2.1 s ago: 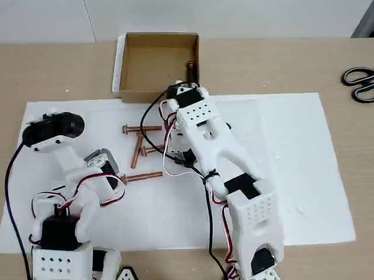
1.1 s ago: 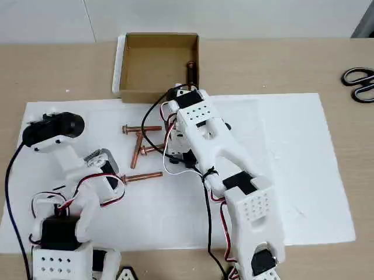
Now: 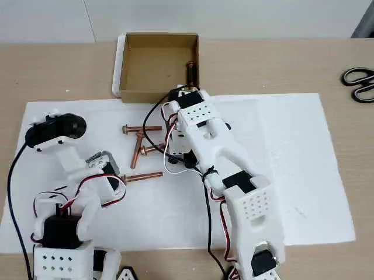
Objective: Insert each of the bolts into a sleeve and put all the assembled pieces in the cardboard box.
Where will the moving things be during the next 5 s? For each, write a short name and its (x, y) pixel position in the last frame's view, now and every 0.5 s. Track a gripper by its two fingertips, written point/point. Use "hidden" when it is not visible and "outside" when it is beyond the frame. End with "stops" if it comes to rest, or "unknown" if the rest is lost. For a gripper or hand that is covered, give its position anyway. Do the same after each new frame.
black sleeve: (191, 159) (195, 156) hidden (231, 146) hidden hidden hidden hidden hidden hidden hidden
left gripper: (102, 152)/(108, 152) (102, 152)/(108, 152) (92, 133)/(98, 133) (91, 98)/(97, 97) (100, 105)/(108, 101) (109, 112)/(119, 105) (117, 120)/(128, 110) (124, 128)/(135, 117) (126, 132)/(136, 120) (125, 136)/(133, 121) (129, 133)/(135, 123)
right gripper: (196, 157)/(185, 162) (200, 155)/(190, 159) (200, 128)/(189, 129) (237, 148)/(226, 145) (243, 164)/(232, 161) (249, 180)/(238, 176) (253, 189)/(242, 185) stops

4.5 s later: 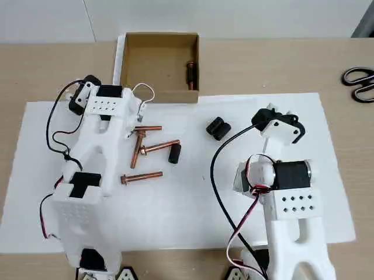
black sleeve: hidden hidden hidden hidden hidden hidden hidden hidden hidden (186, 180) (178, 189)
copper bolt: (142, 129) (141, 129) (141, 130) (154, 109) (149, 89) (154, 35) (144, 33) (140, 74) (137, 115) (136, 150) (146, 162)
left gripper: (125, 136)/(133, 121) (129, 133)/(135, 123) (132, 131)/(136, 124) (144, 107)/(148, 101) (141, 85)/(147, 81) (150, 28)/(161, 27) (138, 27)/(150, 27) (132, 68)/(144, 66) (126, 108)/(139, 104) (123, 142)/(137, 137) (134, 152)/(148, 148)
right gripper: (253, 189)/(242, 185) (253, 189)/(242, 185) (253, 189)/(242, 185) (253, 186)/(241, 183) (251, 178)/(240, 176) (240, 161)/(228, 162) (240, 160)/(228, 161) (224, 166)/(211, 168) (208, 172)/(193, 176) (193, 177)/(178, 183) (184, 183)/(170, 191)

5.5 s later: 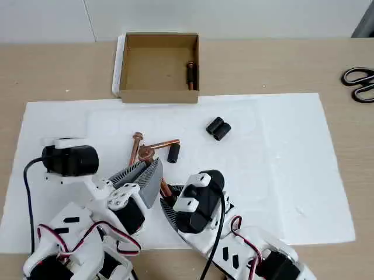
black sleeve: (171, 198) (169, 195) (169, 195) (171, 198) (174, 197) (177, 193) (174, 197) hidden hidden hidden hidden
copper bolt: (157, 173) (151, 160) (155, 163) (159, 167) (161, 169) (161, 171) (163, 174) (168, 180) (172, 185) (175, 188) hidden
left gripper: (145, 162)/(158, 158) (139, 151)/(154, 148) (146, 154)/(160, 152) (150, 157)/(163, 155) (152, 158)/(165, 157) (151, 160)/(165, 157) (155, 164)/(168, 162) (159, 171)/(172, 170) (164, 178)/(177, 179) (167, 181)/(181, 183) (168, 176)/(184, 180)
right gripper: (175, 188)/(161, 199) (175, 187)/(161, 199) (175, 187)/(161, 199) (177, 190)/(163, 202) (180, 190)/(166, 201) (183, 187)/(169, 198) (181, 190)/(167, 201) (183, 190)/(169, 201) (185, 190)/(171, 200) stops

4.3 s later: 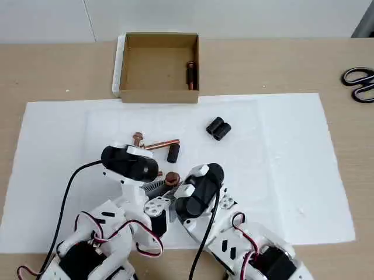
black sleeve: hidden hidden hidden hidden (180, 195) hidden hidden hidden hidden (179, 62) hidden
copper bolt: (175, 188) hidden hidden hidden (179, 194) (190, 173) (201, 152) (212, 131) (198, 102) (185, 73) (180, 65)
left gripper: (167, 183)/(180, 184) (168, 178)/(183, 181) (169, 173)/(186, 178) (166, 166)/(182, 172) (143, 147)/(148, 148) (135, 130)/(140, 130) (128, 113)/(133, 113) (120, 96)/(126, 95) (120, 98)/(126, 98) (121, 100)/(127, 100) (121, 102)/(127, 103)
right gripper: (186, 190)/(172, 199) (186, 190)/(173, 200) (187, 191)/(174, 200) (187, 190)/(174, 200) (186, 189)/(173, 198) (197, 169)/(184, 176) (207, 149)/(195, 154) (218, 129)/(206, 132) (204, 101)/(193, 103) (191, 73)/(179, 75) (186, 64)/(174, 65)

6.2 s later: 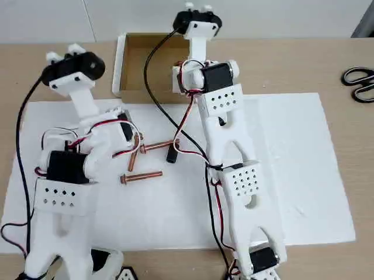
black sleeve: (173, 153) (173, 153) (173, 153) (173, 153) (173, 153) (173, 153) (173, 153) (175, 155) (182, 148) (201, 133) (219, 134)
left gripper: (120, 108)/(126, 109) (118, 126)/(125, 127) (118, 132)/(124, 132) (113, 131)/(120, 132) (108, 130)/(114, 131) (106, 129)/(112, 131) (106, 129)/(112, 131) (106, 129)/(112, 131) (101, 120)/(107, 121) (97, 110)/(103, 110) (108, 104)/(116, 105)
right gripper: (189, 71)/(175, 70) (199, 88)/(184, 84) (198, 124)/(182, 122) (186, 151)/(170, 152) (179, 153)/(163, 156) (178, 151)/(163, 155) (179, 153)/(165, 157) (180, 153)/(169, 157) (187, 146)/(177, 150) (207, 132)/(196, 134) (224, 135)/(214, 134)

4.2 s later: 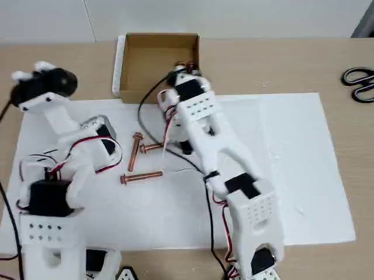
black sleeve: (185, 145) (213, 124) (223, 141) (243, 164) (245, 169) (245, 169) (245, 169) (245, 171) (245, 171) (244, 170) (243, 164)
left gripper: (99, 116)/(105, 117) (95, 106)/(101, 106) (116, 103)/(126, 104) (126, 124)/(142, 125) (126, 132)/(144, 134) (131, 134)/(148, 136) (130, 137)/(147, 139) (129, 139)/(145, 140) (130, 142)/(139, 142) (130, 142)/(138, 142) (136, 144)/(144, 145)
right gripper: (190, 143)/(179, 148) (218, 125)/(207, 124) (228, 142)/(218, 140) (248, 166)/(237, 162) (250, 171)/(240, 167) (250, 171)/(240, 167) (250, 171)/(240, 167) (250, 173)/(240, 169) (250, 173)/(240, 169) (250, 173)/(239, 169) (248, 166)/(237, 163)

